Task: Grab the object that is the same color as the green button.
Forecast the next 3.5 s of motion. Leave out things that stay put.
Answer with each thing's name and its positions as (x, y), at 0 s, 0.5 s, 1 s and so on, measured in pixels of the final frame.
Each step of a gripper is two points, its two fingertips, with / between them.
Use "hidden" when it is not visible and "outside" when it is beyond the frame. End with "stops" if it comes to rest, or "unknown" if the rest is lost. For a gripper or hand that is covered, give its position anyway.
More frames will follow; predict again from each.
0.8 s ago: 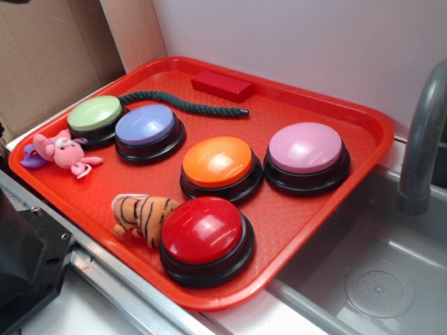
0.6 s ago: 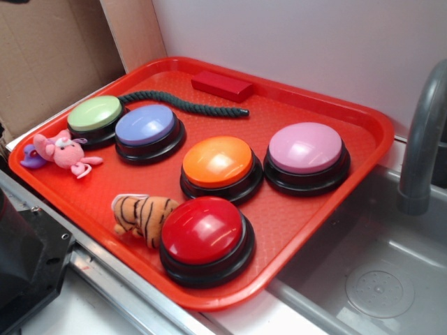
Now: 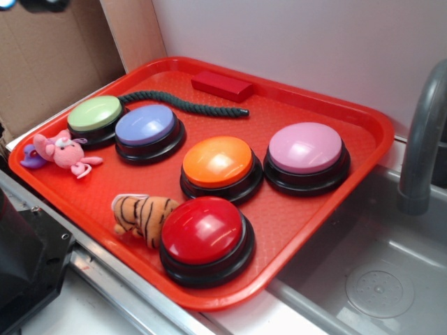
robot's right gripper: (14, 14)/(57, 15) (61, 39)/(115, 33) (98, 72)/(148, 64) (125, 87)/(171, 79) (147, 98)/(191, 91) (161, 104)/(205, 96) (171, 110)/(201, 104) (178, 110)/(193, 107)

